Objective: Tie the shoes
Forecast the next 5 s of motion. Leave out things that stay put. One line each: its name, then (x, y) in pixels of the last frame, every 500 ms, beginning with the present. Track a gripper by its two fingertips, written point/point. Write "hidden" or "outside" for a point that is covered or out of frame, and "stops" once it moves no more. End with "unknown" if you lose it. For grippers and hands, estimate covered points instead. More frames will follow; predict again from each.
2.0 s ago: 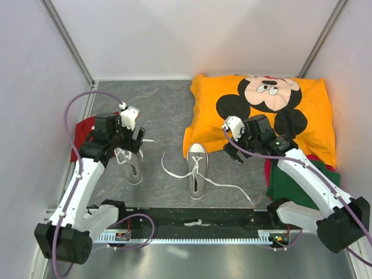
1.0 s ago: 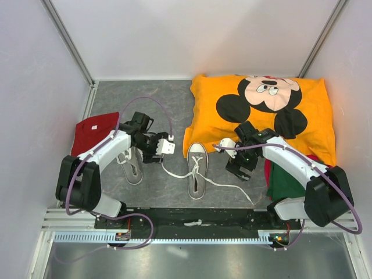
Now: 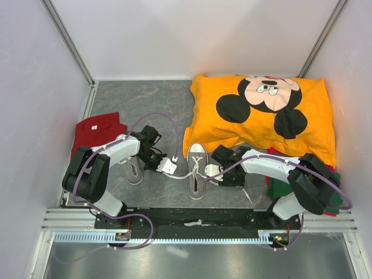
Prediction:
white shoelace: (201, 174) (199, 170) (190, 168) (184, 171) (182, 171) (184, 166) (181, 166) (181, 166) (182, 165) stops
robot's left gripper: (162, 172)/(162, 172) (163, 163)/(163, 163) (159, 174)/(159, 174) (158, 186)/(158, 186) (170, 164)/(170, 164) (180, 139)/(180, 139) (156, 135)/(160, 140) (163, 173)/(161, 183) (168, 178)/(165, 185) (168, 182)/(168, 182) (171, 181)/(171, 181)
robot's right gripper: (238, 187)/(238, 183) (227, 163)/(227, 163) (186, 144)/(186, 144) (163, 168)/(166, 157) (178, 144)/(185, 128) (203, 159)/(206, 148) (194, 165)/(195, 158) (199, 157)/(202, 152) (200, 158)/(201, 156) (195, 166)/(197, 162) (195, 167)/(196, 166)

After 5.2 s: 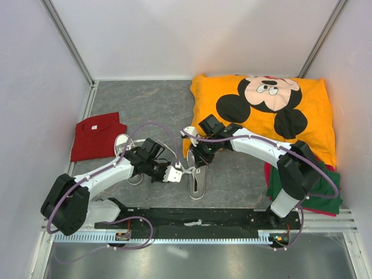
white shoelace: (184, 164) (189, 166) (191, 166) (191, 166) (191, 166) (191, 166) (190, 164) (189, 162) stops
robot's left gripper: (173, 181)/(173, 181) (186, 168)/(186, 168) (191, 168)/(191, 168) (189, 171)/(189, 171) (189, 169)/(189, 169) (195, 170)/(195, 170) (199, 165)/(199, 165) (201, 169)/(201, 169) stops
robot's right gripper: (196, 166)/(196, 166) (199, 162)/(199, 162) (198, 163)/(199, 160) (196, 166)/(197, 163) (197, 163)/(197, 163) (198, 165)/(198, 165) (198, 163)/(198, 163) (197, 164)/(197, 164) (196, 163)/(199, 160) (204, 161)/(206, 160) (203, 165)/(204, 165)

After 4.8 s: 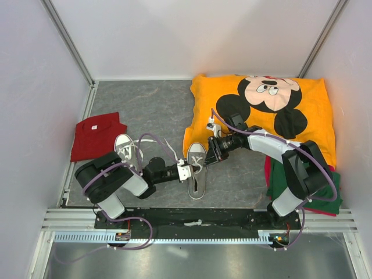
robot's left gripper: (202, 167)/(202, 167) (203, 167)/(203, 167) (203, 167)/(203, 167) (204, 167)/(204, 167) (205, 167)/(205, 167) (205, 167)/(205, 167) (203, 165)/(204, 167) (191, 163)/(193, 173) (171, 143)/(172, 152) (177, 147)/(174, 156) (182, 155)/(180, 159)
robot's right gripper: (203, 165)/(205, 165) (202, 165)/(203, 165) (204, 163)/(205, 163) (204, 162)/(205, 163) (204, 163)/(205, 163) (204, 164)/(204, 164) (205, 165)/(205, 165) (207, 165)/(207, 165) (209, 163)/(209, 163) stops

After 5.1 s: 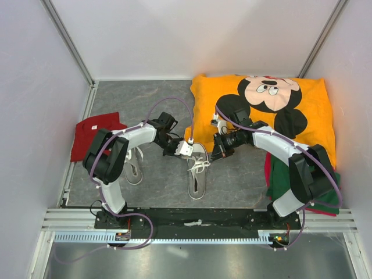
white shoelace: (196, 163) (191, 164) (191, 164) (191, 165) (192, 165) (195, 162) (196, 166) (194, 170) stops
robot's left gripper: (181, 156)/(181, 157) (163, 158)/(163, 158) (162, 164)/(162, 164) (163, 164)/(163, 164) (153, 163)/(153, 163) (172, 163)/(172, 163) (217, 185)/(217, 185) (193, 158)/(190, 179) (156, 149)/(159, 165) (166, 161)/(163, 177) (175, 166)/(170, 179)
robot's right gripper: (210, 161)/(210, 161) (215, 160)/(215, 160) (204, 160)/(213, 158) (199, 163)/(202, 163) (210, 161)/(210, 161) (207, 145)/(207, 145) (187, 142)/(187, 142) (175, 148)/(175, 148) (179, 164)/(180, 147) (209, 187)/(209, 170) (204, 185)/(205, 173)

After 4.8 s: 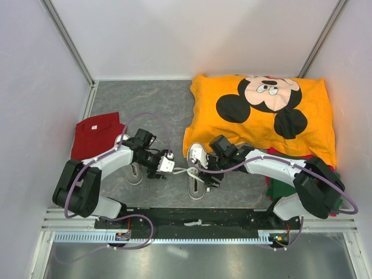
white shoelace: (193, 172) (193, 172) (194, 172) (195, 171) (195, 168) (192, 164) (193, 161) (194, 165) (196, 169) stops
robot's left gripper: (171, 164)/(167, 178) (175, 169)/(174, 173) (172, 168)/(172, 168) (161, 162)/(161, 162) (159, 153)/(159, 153) (163, 146)/(163, 146) (162, 145)/(162, 145) (153, 160)/(153, 160) (153, 167)/(153, 167) (144, 155)/(143, 164) (159, 146)/(158, 161)
robot's right gripper: (205, 186)/(207, 172) (205, 184)/(205, 173) (212, 185)/(212, 185) (226, 179)/(226, 179) (221, 168)/(221, 168) (209, 162)/(209, 162) (218, 154)/(218, 154) (231, 173)/(231, 173) (229, 175)/(229, 175) (239, 181)/(242, 165) (223, 155)/(231, 137)

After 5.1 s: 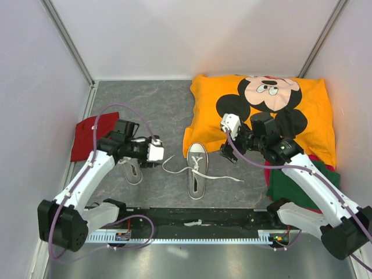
white shoelace: (198, 171) (198, 171) (199, 171) (199, 171) (200, 171) (202, 171) (202, 171) (198, 165) (191, 164) stops
robot's left gripper: (163, 149)/(162, 164) (180, 169)/(179, 174) (180, 171)/(180, 171) (180, 169)/(179, 172) (179, 174)/(179, 174) (193, 168)/(193, 168) (194, 167)/(194, 167) (192, 170)/(192, 170) (190, 173)/(190, 173) (189, 175)/(189, 175) (190, 171)/(190, 171)
robot's right gripper: (220, 153)/(229, 134) (220, 161)/(228, 146) (228, 172)/(235, 157) (231, 174)/(237, 160) (232, 175)/(238, 162) (235, 179)/(238, 170) (232, 181)/(233, 175) (222, 155)/(222, 155) (178, 144)/(178, 144) (184, 152)/(189, 141) (191, 169)/(194, 161)

